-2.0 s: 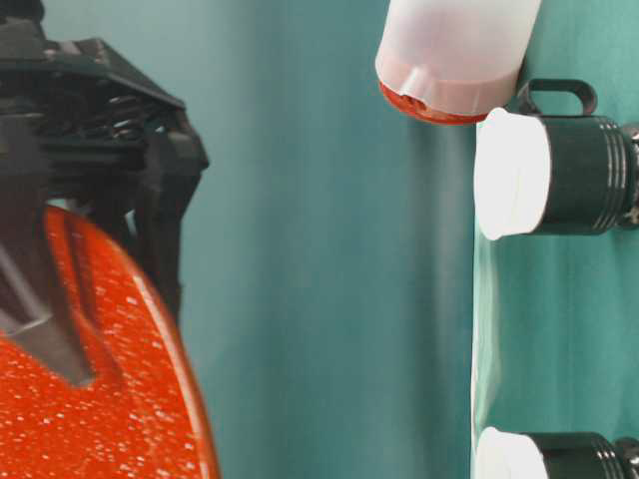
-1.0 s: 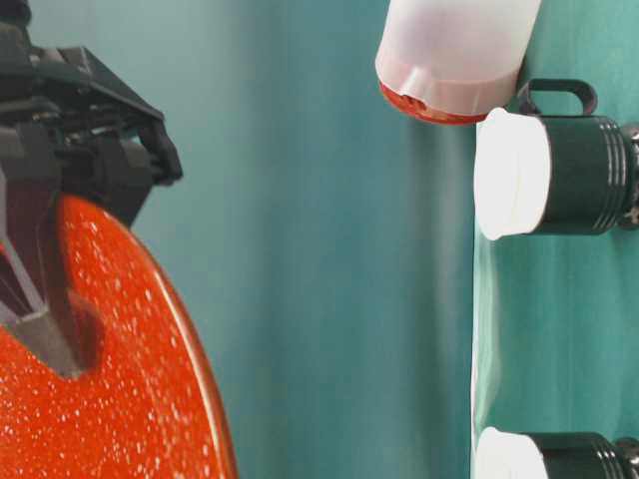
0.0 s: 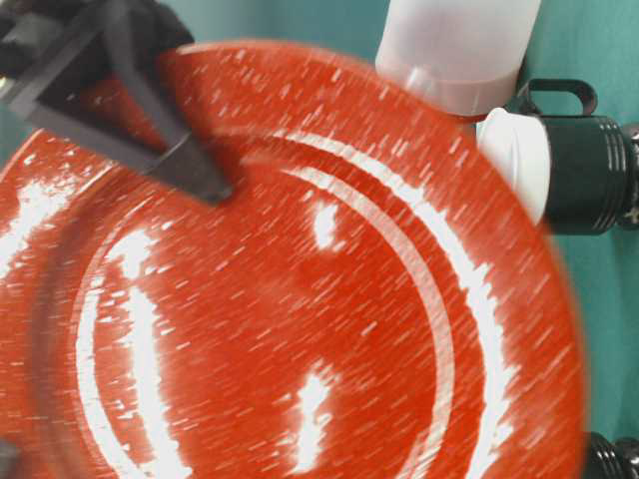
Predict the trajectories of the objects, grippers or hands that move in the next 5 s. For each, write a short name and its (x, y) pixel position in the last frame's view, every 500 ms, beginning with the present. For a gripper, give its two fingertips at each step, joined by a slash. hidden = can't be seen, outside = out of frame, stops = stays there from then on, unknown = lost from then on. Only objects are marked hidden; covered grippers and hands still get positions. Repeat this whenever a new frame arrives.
red speckled plate: (280, 354) (414, 324) (449, 327) (533, 321) (616, 316) (637, 314) (637, 315) (637, 297) (637, 289) hidden hidden
right black gripper: (222, 196)/(232, 190) (356, 175)/(361, 170) (351, 189)/(357, 183) (440, 203)/(445, 196) (529, 217)/(533, 209) (569, 222)/(573, 213) (589, 226)/(593, 217) (625, 224)/(626, 215) (637, 212)/(637, 202) (444, 205)/(464, 184) (208, 181)/(252, 161)
left black gripper: (10, 447)/(18, 455) (170, 462)/(183, 472) outside outside outside outside outside outside outside outside outside

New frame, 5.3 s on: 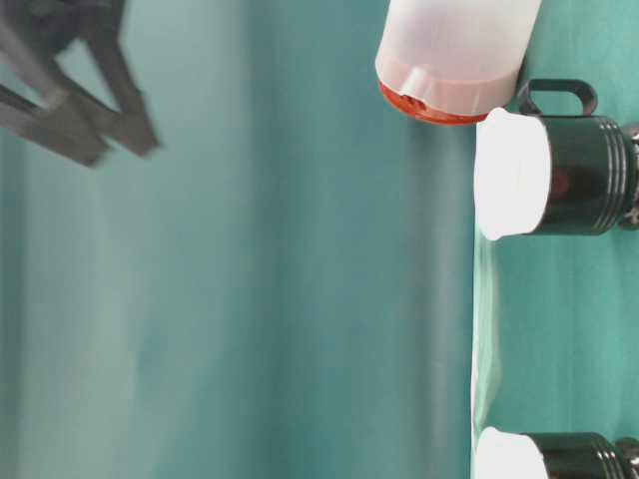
right black gripper: (97, 158)/(151, 146) (29, 43)/(73, 40) outside outside outside outside outside outside outside outside outside

